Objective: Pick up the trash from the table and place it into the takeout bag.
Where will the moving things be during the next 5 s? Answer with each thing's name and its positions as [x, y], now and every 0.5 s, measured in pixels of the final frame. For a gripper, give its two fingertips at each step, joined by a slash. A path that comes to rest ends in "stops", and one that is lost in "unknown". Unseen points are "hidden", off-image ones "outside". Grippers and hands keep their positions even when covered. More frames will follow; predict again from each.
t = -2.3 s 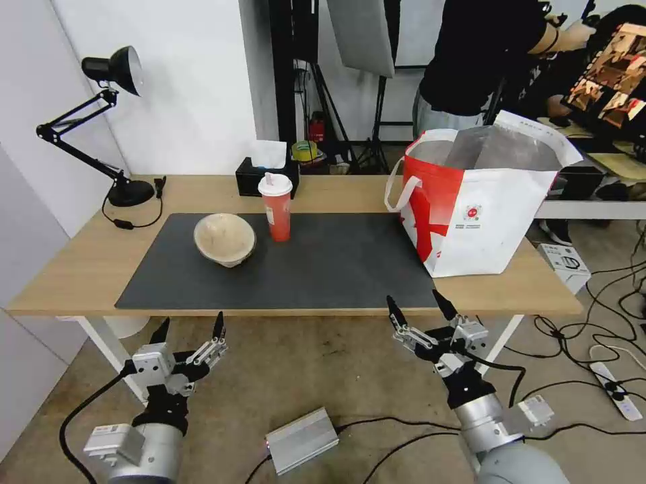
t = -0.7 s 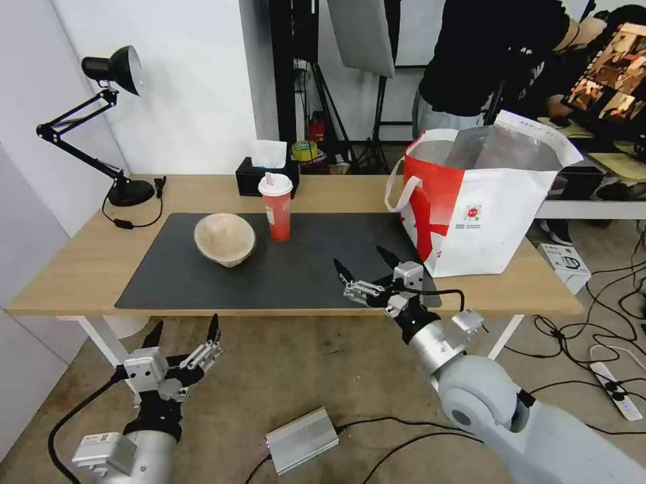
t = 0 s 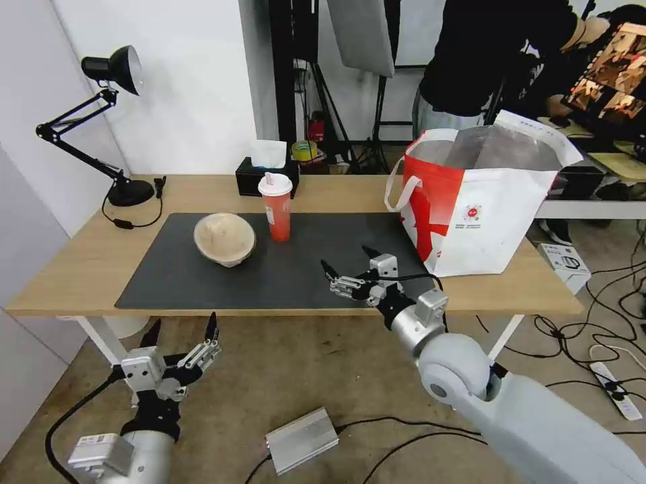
robot's right gripper: [363, 248]/[323, 263] [354, 234]/[314, 248] [345, 231]/[305, 244] [337, 225]/[298, 237] [327, 221]/[288, 233] [318, 218]/[279, 230] [315, 214]/[278, 225] [309, 212]/[272, 222] [306, 208]/[270, 218] [302, 203]/[266, 211] [294, 200]/[258, 207]

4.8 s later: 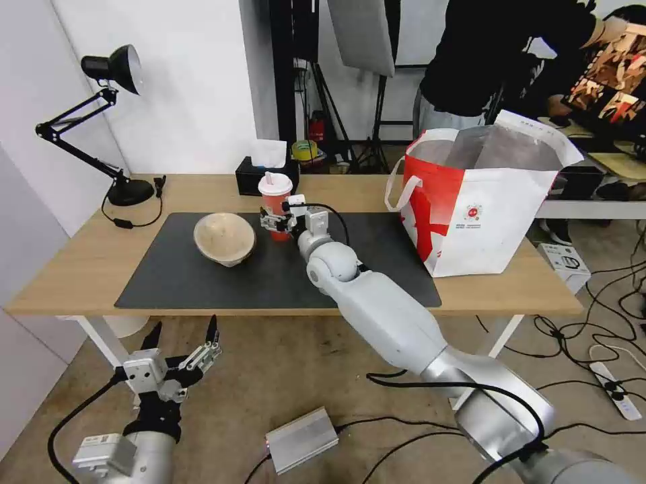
robot's left gripper: [158, 327]/[215, 318] [160, 327]/[216, 318] [163, 327]/[219, 318] [169, 327]/[224, 319] [172, 326]/[227, 319] [180, 324]/[234, 319] [184, 323]/[238, 318] [188, 322]/[241, 318] [192, 320]/[244, 316] [197, 319]/[249, 316] [199, 318]/[251, 316]

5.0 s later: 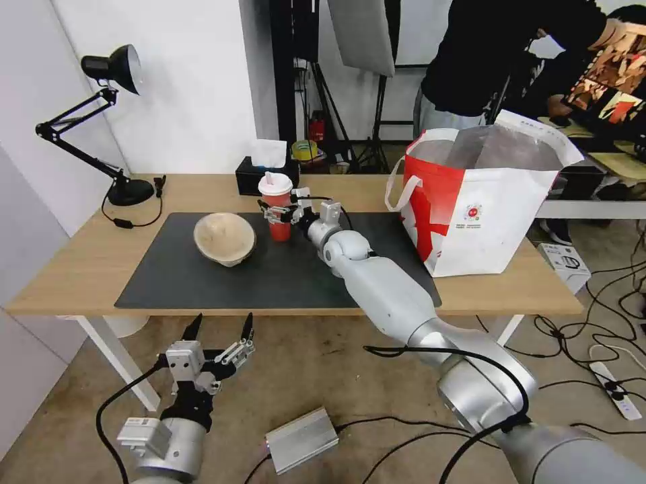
red paper cup with white lid: [277, 207] [277, 206] [276, 206] [272, 205] [266, 195] [260, 187] [254, 180] [260, 171] [268, 163] [292, 159] [321, 150]
robot's left gripper: [199, 318]/[251, 316] [202, 319]/[253, 317] [205, 320]/[256, 318] [205, 320]/[256, 319] [198, 319]/[251, 316] [186, 319]/[240, 315] [172, 320]/[228, 313] stops
robot's right gripper: [290, 194]/[259, 201] [287, 197]/[263, 202] [277, 201]/[268, 203] [271, 200]/[269, 200] [264, 188]/[262, 188] [255, 174]/[254, 174] [252, 172]/[250, 172] [255, 162]/[253, 162] [265, 155]/[263, 155] [292, 154]/[291, 154] [317, 147]/[315, 147]

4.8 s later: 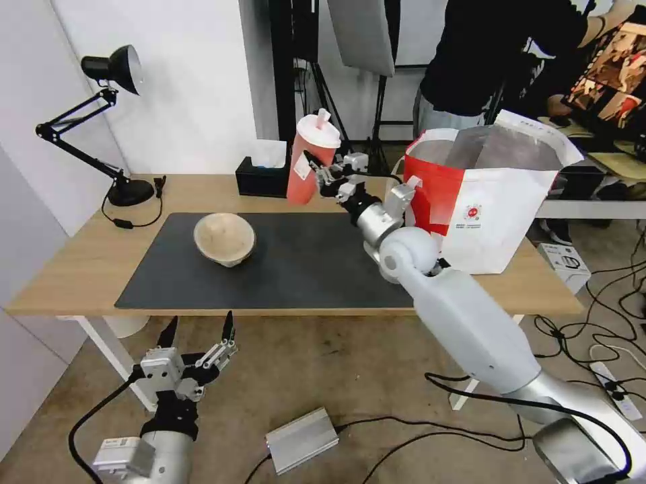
red paper cup with white lid: [311, 157] [335, 139] [362, 115] [388, 93] [421, 79] [446, 85] [463, 92] [472, 107] [469, 121] [466, 136] [465, 146]
robot's left gripper: [175, 321]/[231, 314] [178, 321]/[234, 314] [179, 321]/[235, 315] [182, 321]/[238, 316] [182, 320]/[238, 315] [184, 320]/[240, 315] [185, 320]/[241, 315] stops
robot's right gripper: [309, 151]/[307, 152] [334, 132]/[332, 132] [361, 107]/[359, 107] [387, 85]/[385, 85] [419, 72]/[417, 72] [443, 78]/[442, 78] [463, 83]/[461, 83] [474, 100]/[472, 100] [472, 116]/[471, 116] [467, 131]/[465, 131] [464, 138]/[463, 138]

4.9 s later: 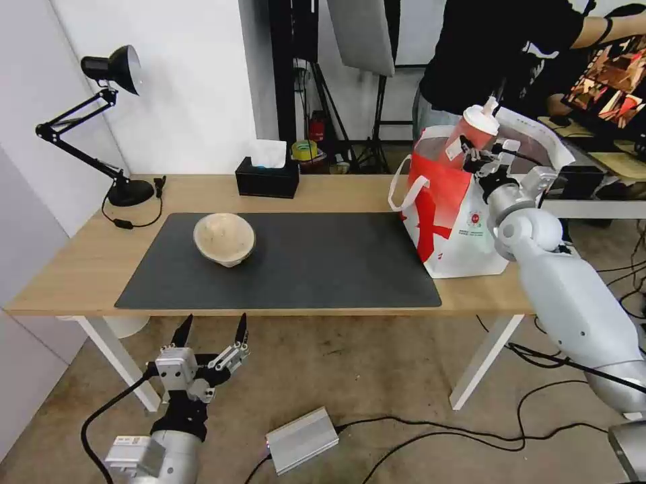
red paper cup with white lid: [465, 144] [463, 151] [461, 159] [468, 166] [470, 167] [473, 163] [478, 158] [483, 156] [486, 154] [486, 153] [495, 149]
robot's right gripper: [464, 137]/[463, 137] [460, 144]/[457, 143] [470, 145]/[448, 142] [480, 143]/[446, 139] [484, 143]/[447, 141] [490, 142]/[450, 144] [494, 135]/[452, 140] [499, 139]/[456, 145] [498, 134]/[454, 142] [494, 132]/[451, 143] [496, 110]/[454, 135]

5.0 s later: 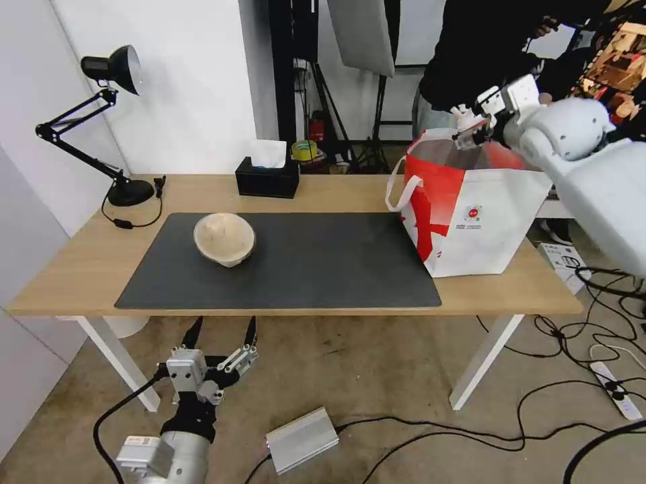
robot's left gripper: [200, 321]/[255, 319] [200, 320]/[254, 318] [199, 319]/[253, 318] [190, 319]/[245, 316] [180, 319]/[236, 313] [176, 319]/[233, 311] [174, 318]/[230, 309] stops
robot's right gripper: [496, 110]/[454, 135] [500, 103]/[460, 132] [504, 101]/[461, 127] [499, 85]/[451, 88] [483, 119]/[430, 119] [482, 169]/[429, 169] [482, 226]/[428, 225] [477, 259]/[423, 257] [458, 300]/[405, 301] [449, 315]/[397, 316] [449, 318]/[397, 319]

